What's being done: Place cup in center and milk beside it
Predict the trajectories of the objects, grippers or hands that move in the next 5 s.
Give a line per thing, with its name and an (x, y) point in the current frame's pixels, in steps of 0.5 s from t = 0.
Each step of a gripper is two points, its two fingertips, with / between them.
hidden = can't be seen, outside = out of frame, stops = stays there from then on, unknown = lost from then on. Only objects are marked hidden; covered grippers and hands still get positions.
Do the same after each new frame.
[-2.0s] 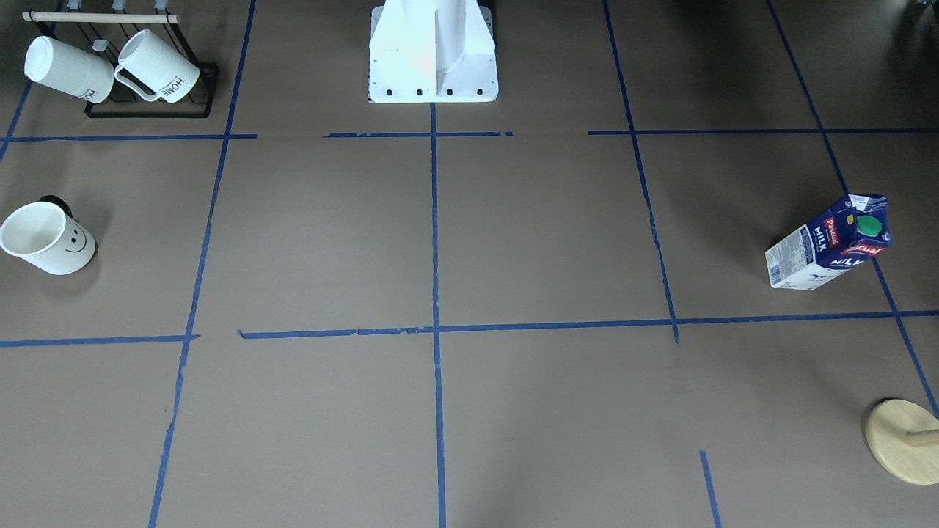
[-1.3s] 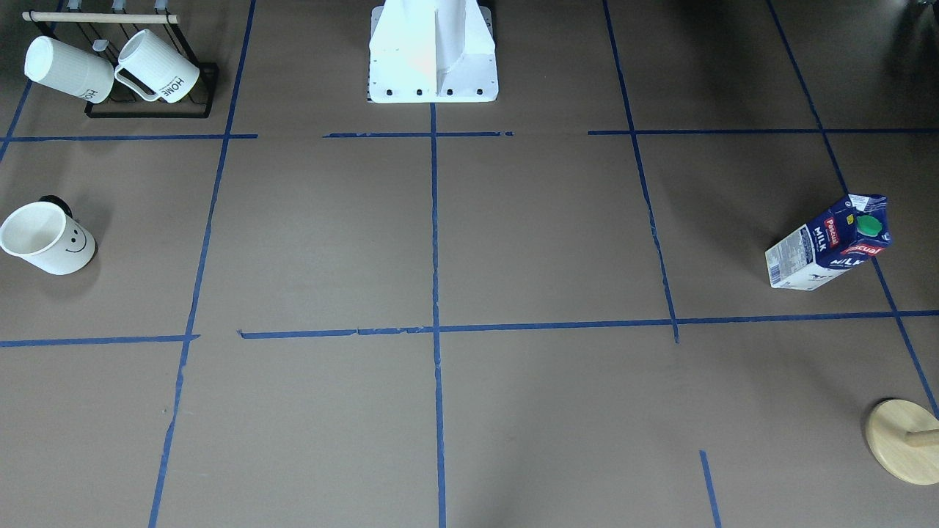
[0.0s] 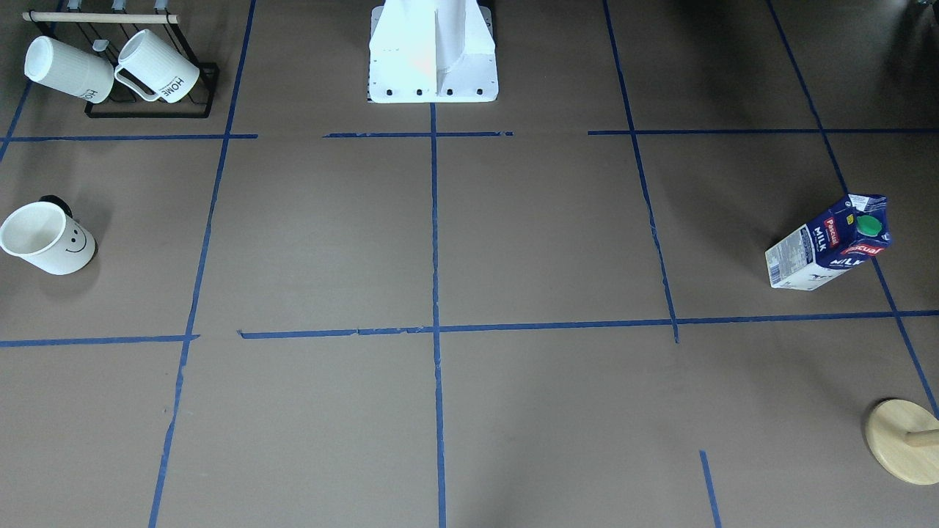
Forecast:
white mug with black handle: (48, 238) (48, 238) (48, 238) (48, 238) (109, 238) (209, 238) (310, 238) (370, 258) (414, 283) stops
robot's left gripper: outside outside outside outside outside outside/(938, 138) outside/(938, 139) outside/(937, 138) outside/(937, 138) outside/(935, 137) outside/(909, 140)
robot's right gripper: outside outside (5, 221)/outside (22, 232)/outside (35, 241)/(17, 245) (117, 237)/(114, 239) (282, 234)/(278, 235) (365, 267)/(361, 267) (391, 280)/(388, 280) (412, 277)/(390, 273) (375, 268)/(323, 257)

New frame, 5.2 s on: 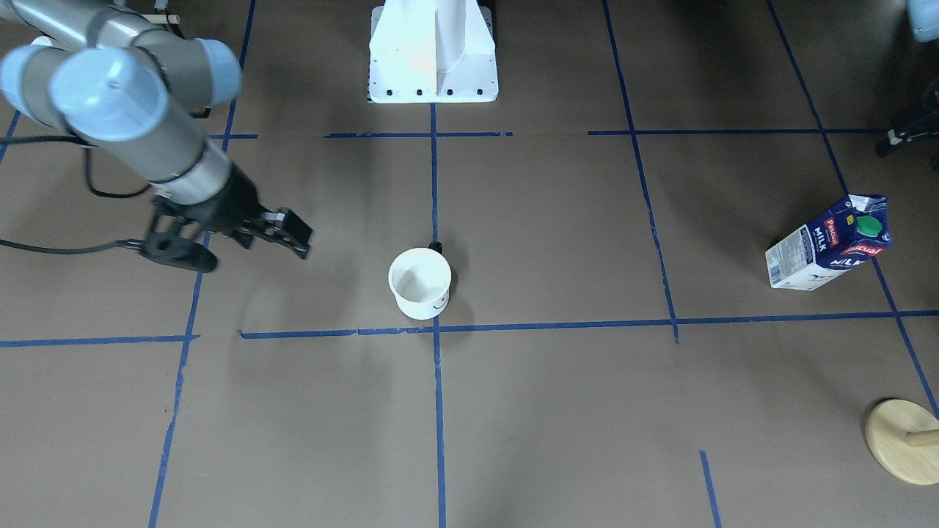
blue and white milk carton: (827, 243) (827, 243) (827, 243) (827, 243) (788, 241) (743, 238) (692, 235) (536, 250) (492, 262) (476, 269) (477, 270)
robot's left gripper: (930, 168)/(880, 156) (921, 220)/(866, 211) (899, 234)/(844, 227) (876, 237)/(823, 229) (865, 239)/(820, 233) (852, 232)/(827, 230) (713, 216)/(686, 216) (545, 234)/(518, 236) (493, 261)/(467, 263) (484, 264)/(458, 265) (492, 253)/(435, 254)
robot's right gripper: (309, 254)/(257, 245) (241, 236)/(189, 232) (238, 237)/(186, 232) (241, 236)/(189, 231) (244, 235)/(192, 230) (244, 233)/(192, 229) (192, 214)/(138, 211) (137, 200)/(82, 197) stops

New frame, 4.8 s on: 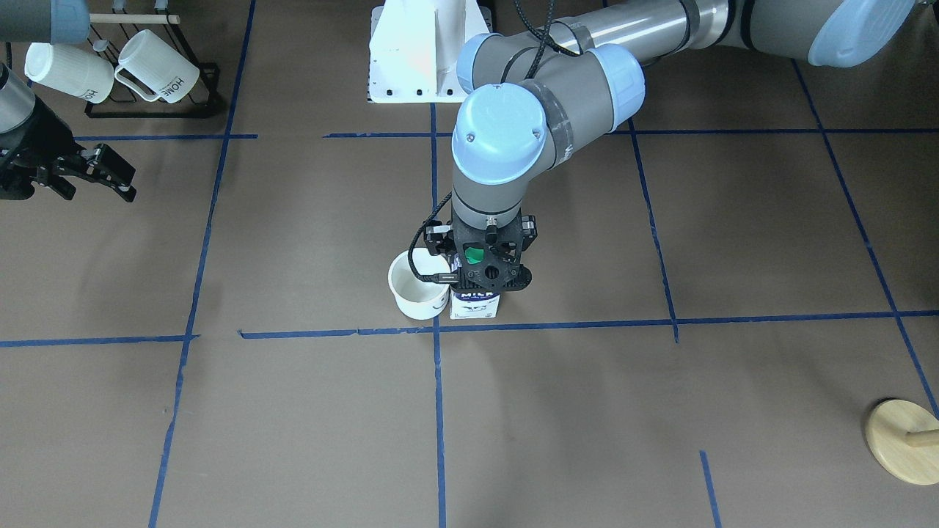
robot's left gripper: (490, 261)/(448, 263) (491, 224)/(422, 221) (552, 182)/(479, 177) (741, 145)/(667, 133) (895, 141)/(821, 127) outside/(909, 116) outside/(913, 122) stops
robot's right gripper: (132, 198)/(76, 196) (132, 198)/(76, 196) (128, 198)/(71, 197) (29, 190)/outside outside outside stops

